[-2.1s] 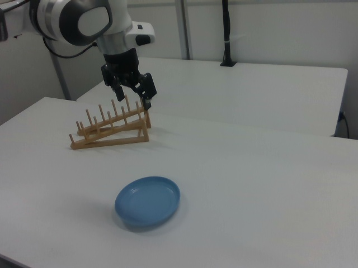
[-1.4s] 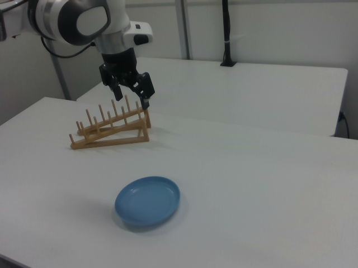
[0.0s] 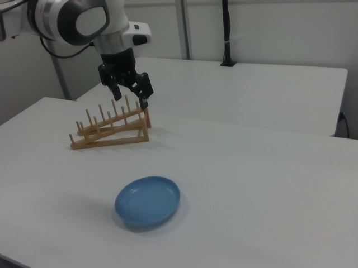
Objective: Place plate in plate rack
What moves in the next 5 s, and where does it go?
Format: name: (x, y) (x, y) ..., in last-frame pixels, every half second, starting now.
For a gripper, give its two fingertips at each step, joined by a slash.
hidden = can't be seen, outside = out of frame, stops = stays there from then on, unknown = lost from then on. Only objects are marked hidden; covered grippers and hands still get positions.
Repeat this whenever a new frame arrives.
blue plate: (148, 202) (148, 202) (148, 202) (148, 202) (148, 202) (148, 202) (148, 202) (148, 201) (151, 195) (149, 172) (145, 138)
gripper: (145, 108)/(121, 100) (144, 108)/(120, 100) (144, 108)/(120, 100) (145, 108)/(120, 101) (159, 114)/(129, 113) (185, 148)/(155, 148) (192, 181)/(164, 180) (194, 198)/(168, 195) (186, 203)/(175, 201) (183, 196)/(180, 196) (175, 158)/(174, 157)

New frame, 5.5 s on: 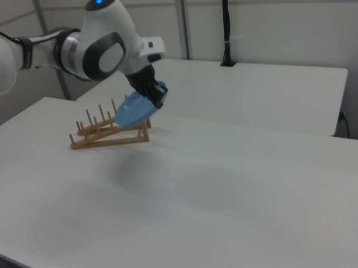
blue plate: (140, 104) (132, 76) (128, 73) (125, 75) (123, 77) (123, 78) (123, 81) (122, 85) (120, 89) (119, 95) (118, 102)
gripper: (161, 108)/(160, 107) (144, 77)/(143, 77) (143, 77)/(142, 77) (133, 74)/(132, 74) (124, 82)/(123, 82) (124, 84)/(123, 83) (125, 84)/(125, 84) (124, 88)/(123, 87) (121, 93)/(121, 92) (124, 94)/(118, 91) (122, 89)/(113, 82)

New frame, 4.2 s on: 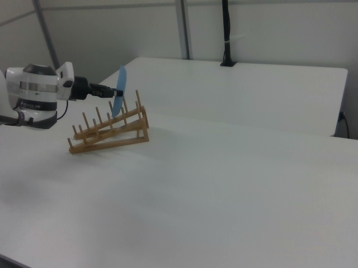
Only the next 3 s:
blue plate: (120, 92) (118, 98) (117, 103) stops
gripper: (122, 93)/(121, 92) (123, 94)/(115, 89) (119, 86)/(111, 76) (111, 82)/(105, 70) (112, 90)/(104, 80) (130, 97)/(111, 90) (131, 99)/(107, 94)

